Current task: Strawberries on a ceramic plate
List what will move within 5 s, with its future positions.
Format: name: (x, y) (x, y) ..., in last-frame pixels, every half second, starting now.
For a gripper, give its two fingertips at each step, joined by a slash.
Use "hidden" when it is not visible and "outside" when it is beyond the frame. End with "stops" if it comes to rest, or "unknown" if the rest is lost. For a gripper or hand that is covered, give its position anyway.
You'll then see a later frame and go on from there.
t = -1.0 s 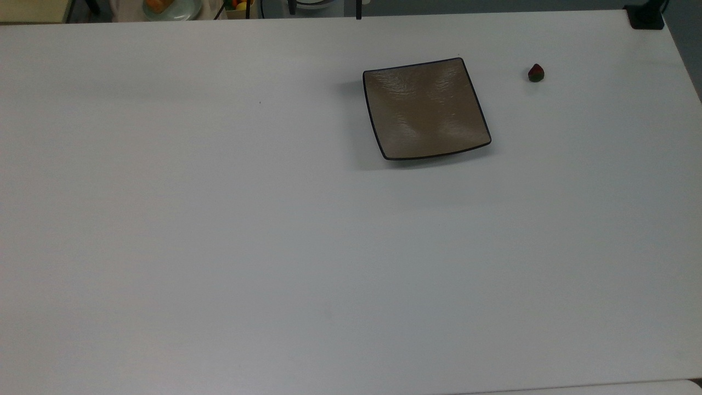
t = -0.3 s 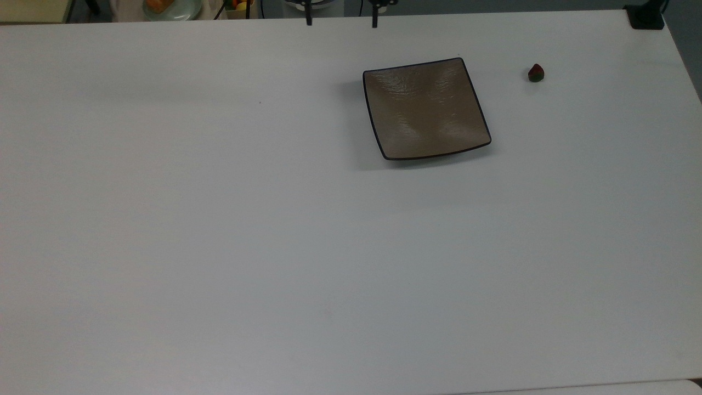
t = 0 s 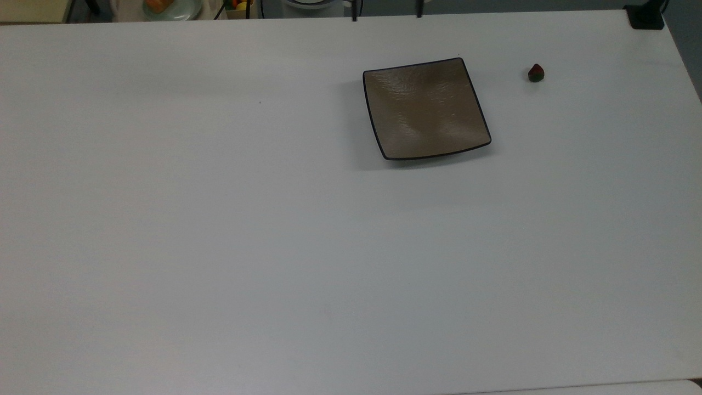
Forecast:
small red strawberry: (536, 74) (536, 74) (536, 74) (536, 74) (536, 74) (536, 74) (536, 74) (534, 75) (536, 75) (543, 58) (528, 25)
black two-finger gripper: (354, 21)/(419, 16) outside outside (520, 14)/(566, 1) (520, 40)/(561, 23) (519, 63)/(557, 45) (517, 80)/(550, 61) (520, 83)/(542, 70) (525, 82)/(541, 72) (532, 64)/(549, 54) (515, 30)/(534, 21)

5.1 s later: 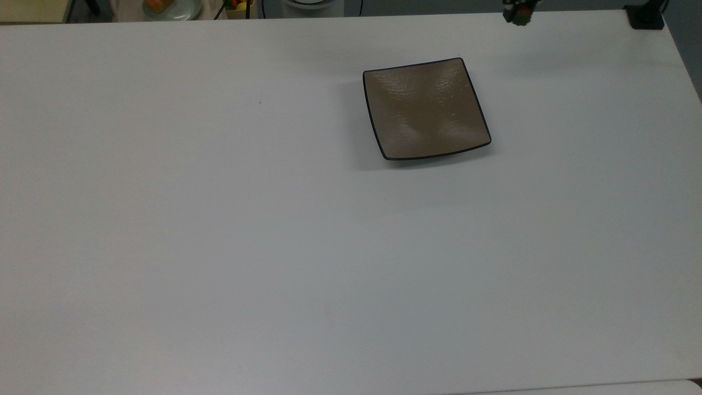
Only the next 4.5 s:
small red strawberry: (522, 15) (462, 31) (420, 62) (418, 94) (423, 116) (432, 116) stops
black two-finger gripper: (509, 21)/(529, 12) (448, 38)/(470, 29) (408, 67)/(428, 59) (407, 98)/(427, 90) (412, 121)/(431, 113) (412, 121)/(448, 109) (387, 86)/(440, 74) (336, 36)/(398, 30) (263, 17)/(334, 19) (269, 41)/(336, 43)

